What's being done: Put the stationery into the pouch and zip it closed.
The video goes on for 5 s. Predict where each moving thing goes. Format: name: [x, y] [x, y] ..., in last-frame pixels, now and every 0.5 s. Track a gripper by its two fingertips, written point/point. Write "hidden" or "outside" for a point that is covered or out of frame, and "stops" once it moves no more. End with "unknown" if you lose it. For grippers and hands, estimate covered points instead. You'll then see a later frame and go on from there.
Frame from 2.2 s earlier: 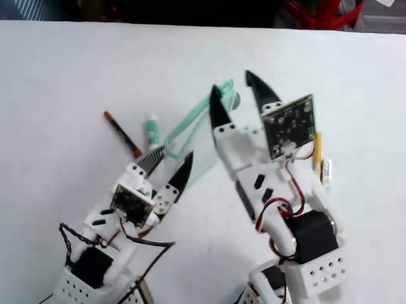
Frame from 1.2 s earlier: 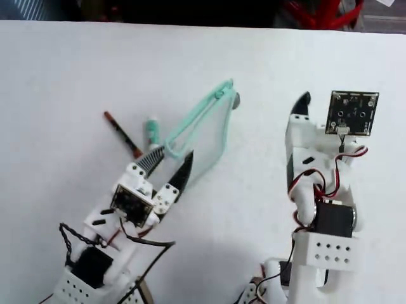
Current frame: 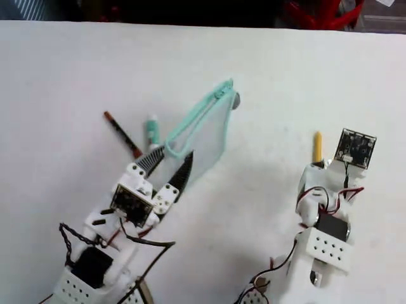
right gripper: [320, 162]/[344, 166] [320, 170]/[342, 174] [320, 172]/[340, 176] [320, 172]/[339, 176] [320, 172]/[338, 176] [319, 172]/[337, 176] [320, 172]/[337, 177] [324, 173]/[337, 178] [324, 173]/[334, 177] [321, 165]/[332, 168] [313, 152]/[324, 154]

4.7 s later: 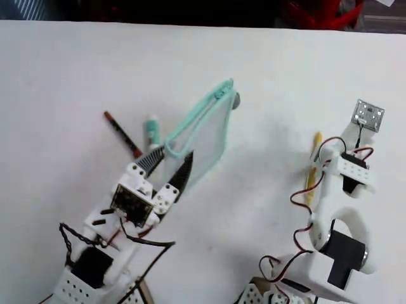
white sleeved eraser: hidden hidden [292, 128] [272, 119] [247, 109] [215, 93] [175, 101] [181, 108] [189, 110] [183, 111] [198, 105]
left gripper: [164, 146]/[193, 151] [164, 146]/[193, 151] [164, 146]/[193, 151] [164, 146]/[193, 151] [164, 146]/[193, 151] [164, 146]/[193, 151] [164, 146]/[193, 152] [164, 147]/[197, 158] [161, 146]/[193, 156] stops
right gripper: [320, 161]/[331, 165] [308, 145]/[319, 147] [289, 130]/[301, 130] [265, 117]/[279, 117] [239, 105]/[255, 104] [205, 90]/[223, 83] [163, 99]/[179, 89] [171, 106]/[186, 98] [179, 108]/[194, 100] [175, 110]/[189, 101] [190, 119]/[222, 99]

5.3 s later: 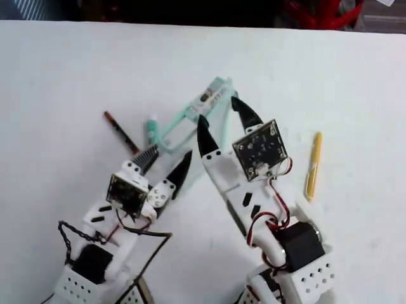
right gripper: [201, 115]/[232, 96] [202, 109]/[233, 89] [201, 99]/[226, 87] [200, 89]/[219, 84] [226, 90]/[244, 89] [270, 100]/[290, 99] [299, 111]/[320, 111] [307, 125]/[328, 126] [314, 139]/[336, 141] [313, 146]/[335, 148] [309, 149]/[327, 152]

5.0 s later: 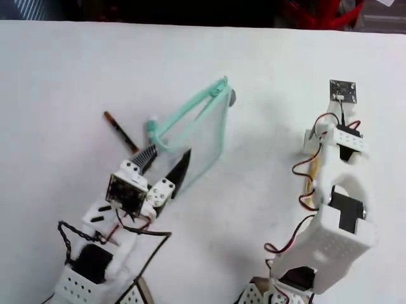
yellow pen: [313, 168] [312, 168] [312, 168] [311, 168] [307, 159] [273, 117] [231, 79] [196, 48] [174, 62] [166, 86] [175, 118]
right gripper: [309, 149]/[327, 152] [307, 151]/[322, 153] [308, 151]/[316, 153] [309, 150]/[316, 152] [305, 138]/[313, 139] [264, 92]/[276, 90] [216, 54]/[231, 48] [181, 26]/[198, 20] [158, 40]/[173, 33] [151, 64]/[164, 57] [162, 96]/[175, 89]

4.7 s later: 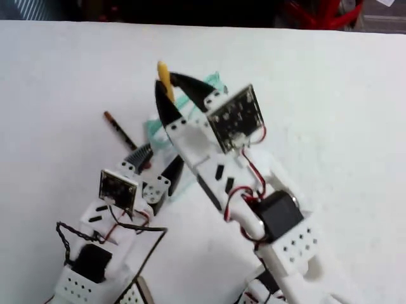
yellow pen: [171, 103] [177, 124] hidden hidden hidden hidden [186, 159] [189, 161] [192, 162] stops
left gripper: [150, 143]/[186, 145] [150, 143]/[186, 145] [150, 143]/[186, 145] [150, 143]/[186, 145] [150, 143]/[186, 145] [142, 145]/[174, 147] [88, 147]/[116, 149] [104, 140]/[129, 142] [119, 134]/[143, 135] [130, 132]/[151, 132] [137, 133]/[156, 133]
right gripper: [157, 80]/[170, 73] [169, 100]/[185, 93] [207, 80]/[242, 65] [199, 83]/[231, 71] [199, 84]/[230, 77] [197, 82]/[228, 75] stops

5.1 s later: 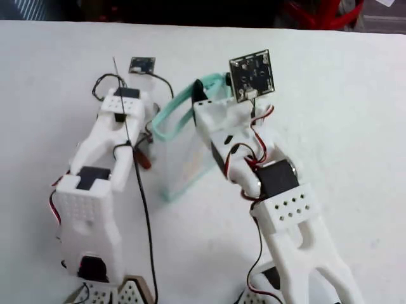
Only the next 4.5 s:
teal and white glue stick: [153, 134] [149, 128] [139, 108] [119, 73] [98, 82] [96, 116] [162, 77] [182, 67] [173, 80] [174, 95]
left gripper: [139, 134]/[157, 134] [140, 128]/[154, 128] [132, 105]/[145, 106] [108, 66]/[130, 68] [85, 74]/[117, 77] [81, 107]/[115, 108] [149, 67]/[178, 70] [172, 55]/[196, 59] [162, 71]/[187, 74] [164, 85]/[187, 89]

